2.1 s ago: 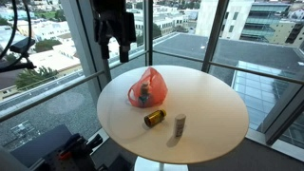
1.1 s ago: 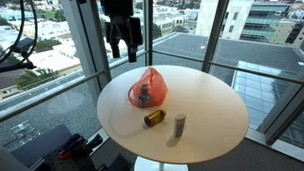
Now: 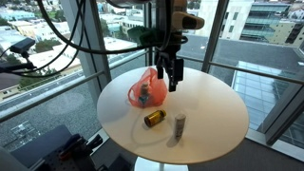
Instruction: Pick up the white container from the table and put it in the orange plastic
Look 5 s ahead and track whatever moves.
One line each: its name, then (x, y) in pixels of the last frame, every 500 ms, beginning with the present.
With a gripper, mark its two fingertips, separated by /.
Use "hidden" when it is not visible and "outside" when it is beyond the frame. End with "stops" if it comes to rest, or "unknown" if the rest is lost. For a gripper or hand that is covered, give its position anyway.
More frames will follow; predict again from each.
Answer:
white cylindrical container: (179, 125) (179, 125) (179, 125) (179, 125) (179, 125) (179, 125) (179, 125) (180, 126) (173, 112) (166, 97) (160, 86)
gripper: (171, 91)/(161, 79) (188, 105)/(176, 91) (189, 105)/(177, 91) (191, 112)/(180, 99) (189, 119)/(179, 105) (186, 124)/(176, 110) (183, 126)/(176, 115) (180, 125)/(176, 120) (177, 117)/(174, 112) (168, 96)/(165, 92) (160, 82)/(156, 79)

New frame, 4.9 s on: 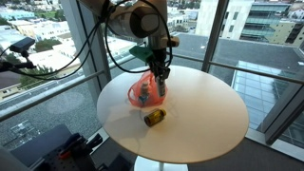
white cylindrical container: (161, 86) (157, 84) (153, 81) (150, 79) (151, 81) (152, 82) (152, 83) (152, 85) stops
gripper: (161, 85)/(157, 82) (157, 75)/(153, 73) (152, 72)/(148, 70) (151, 78)/(147, 75) (152, 81)/(149, 79) (153, 79)/(150, 77) (154, 81)/(150, 79) (154, 83)/(150, 80) (157, 81)/(148, 76) (159, 80)/(149, 74) (164, 82)/(152, 77)

